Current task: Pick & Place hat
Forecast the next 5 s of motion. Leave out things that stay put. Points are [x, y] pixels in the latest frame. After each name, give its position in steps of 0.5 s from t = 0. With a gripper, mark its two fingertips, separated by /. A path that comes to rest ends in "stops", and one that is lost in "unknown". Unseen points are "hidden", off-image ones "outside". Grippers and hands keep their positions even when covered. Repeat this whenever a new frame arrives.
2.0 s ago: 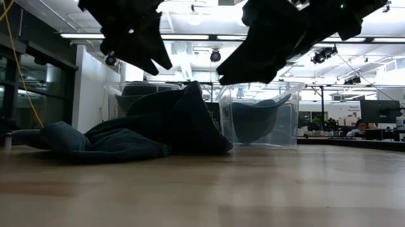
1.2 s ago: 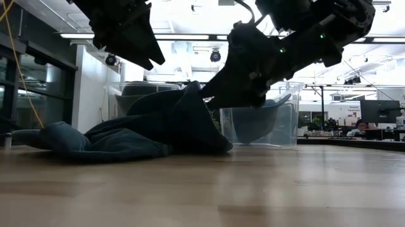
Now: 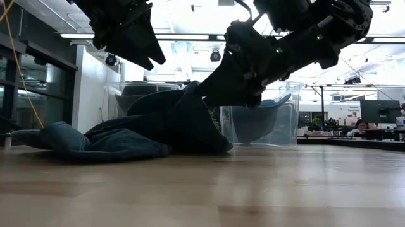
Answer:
dark blue baseball cap: [182, 117] [182, 117] [182, 117] [182, 118] [195, 115] [210, 110] [232, 86] [254, 62] [276, 38] [280, 36] [284, 35]
robot's left gripper: [153, 68]/[164, 62] [153, 68]/[164, 62] [153, 68]/[164, 62] [152, 69]/[164, 62] [152, 69]/[164, 63] [155, 67]/[167, 59] [156, 65]/[168, 58] [158, 62]/[171, 55] [159, 59]/[173, 51] [179, 60]/[195, 50] [206, 57]/[219, 42]
robot's right gripper: [195, 93]/[201, 103] [192, 87]/[197, 97] [179, 104]/[186, 113] [189, 120]/[193, 123] [201, 109]/[201, 109] [217, 70]/[217, 70] [236, 43]/[236, 43] [259, 34]/[259, 34] outside outside outside

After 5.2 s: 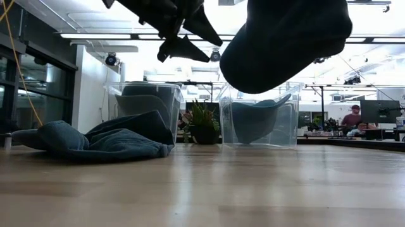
dark blue baseball cap: [286, 34] [279, 24] [273, 13] [266, 3] [266, 7] [267, 11] [265, 14] [256, 14] [248, 14] [244, 15] [251, 24]
robot's left gripper: [209, 59]/[221, 44] [220, 52]/[227, 33] [232, 26]/[234, 2] outside outside outside [237, 4]/[237, 3] [233, 7]/[233, 7] outside [223, 12]/[223, 12] [226, 23]/[226, 24]

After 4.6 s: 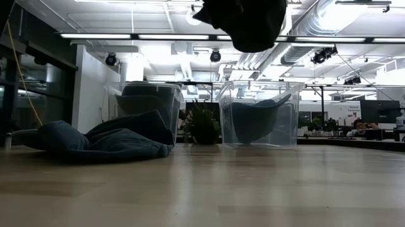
dark blue baseball cap: [247, 15] [252, 26] [251, 26] [252, 27] [253, 27] [256, 27] [260, 27] [262, 24] [265, 16] [270, 14] [275, 12]
robot's left gripper: [226, 13]/[226, 13] [225, 25]/[225, 25] [224, 24]/[224, 24] [225, 24]/[225, 24] [225, 24]/[225, 24] [226, 23]/[226, 26] [214, 6]/[220, 14] [179, 14]/[188, 15] [173, 36]/[191, 36] [185, 59]/[200, 56] [207, 64]/[221, 54]
robot's right gripper: outside outside outside [265, 7]/outside [265, 10]/[264, 9] [266, 11]/[266, 10] [271, 14]/[271, 13] [272, 12]/[272, 12] [274, 6]/[274, 5] [279, 5]/[279, 4] [291, 8]/[291, 8]

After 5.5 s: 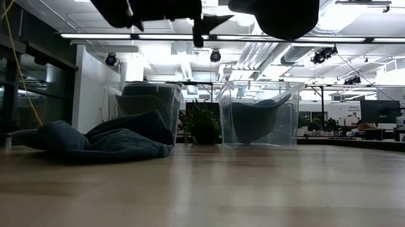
dark blue baseball cap: [281, 11] [275, 10] [270, 9] [265, 8] [254, 12] [246, 31] [259, 32] [273, 31] [273, 38] [272, 42] [272, 44]
robot's left gripper: [236, 17]/outside [229, 8]/outside [227, 12]/outside [226, 7]/[227, 6] [223, 12]/[223, 11] [212, 19]/[213, 18] [243, 21]/[243, 21] [251, 26]/[252, 25] [250, 26]/[250, 26] [247, 33]/[248, 33] [248, 33]/[249, 32]
robot's right gripper: [291, 1]/[291, 1] outside outside outside outside [293, 8]/[290, 3] outside outside [282, 27]/[276, 19] [285, 11]/[281, 2] [280, 22]/[275, 14]

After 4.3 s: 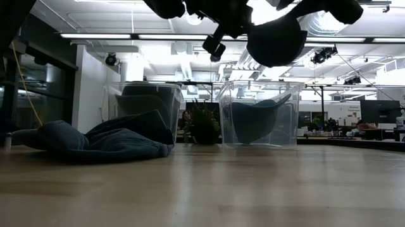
dark blue baseball cap: [272, 40] [272, 44] [273, 45] [275, 49] [281, 51] [282, 53] [278, 59] [267, 71] [256, 82] [252, 90] [253, 95]
robot's left gripper: [249, 28]/[249, 28] [248, 33]/[249, 32] [249, 33]/[249, 33] [250, 36]/[251, 34] [257, 37]/[261, 33] [254, 39]/[273, 26] [233, 41]/[253, 35] [237, 38]/[257, 30] [250, 25]/[270, 7] [253, 25]/[272, 5] [253, 25]/[272, 5]
robot's right gripper: [283, 21]/[278, 12] [284, 16]/[279, 7] [276, 31]/[271, 24] [275, 32]/[274, 31] [278, 34]/[278, 34] [284, 38]/[284, 38] [279, 49]/[279, 49] [270, 72]/[270, 72] [270, 76]/[269, 76] [273, 84]/[273, 83] [275, 85]/[271, 81]

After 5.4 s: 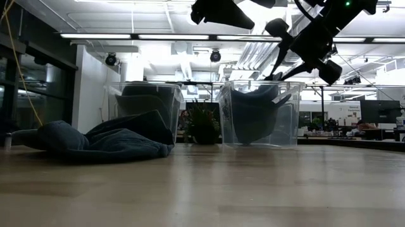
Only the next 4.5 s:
dark blue baseball cap: [254, 98] [259, 103] [261, 108] [262, 109] stops
robot's left gripper: [253, 25]/[272, 5] [252, 25]/[271, 5] [222, 20]/[241, 10] [178, 30]/[196, 28] [160, 22]/[176, 17] outside outside [164, 44]/[162, 16] [139, 74]/[146, 57] [123, 73]/[132, 60]
robot's right gripper: [278, 82]/[271, 76] [289, 68]/[282, 62] [295, 49]/[290, 42] [296, 16]/[291, 11] [285, 19]/[278, 18] [281, 14]/[274, 14] [281, 14]/[275, 15] [248, 40]/[243, 41] [216, 74]/[213, 77] [186, 110]/[187, 108]

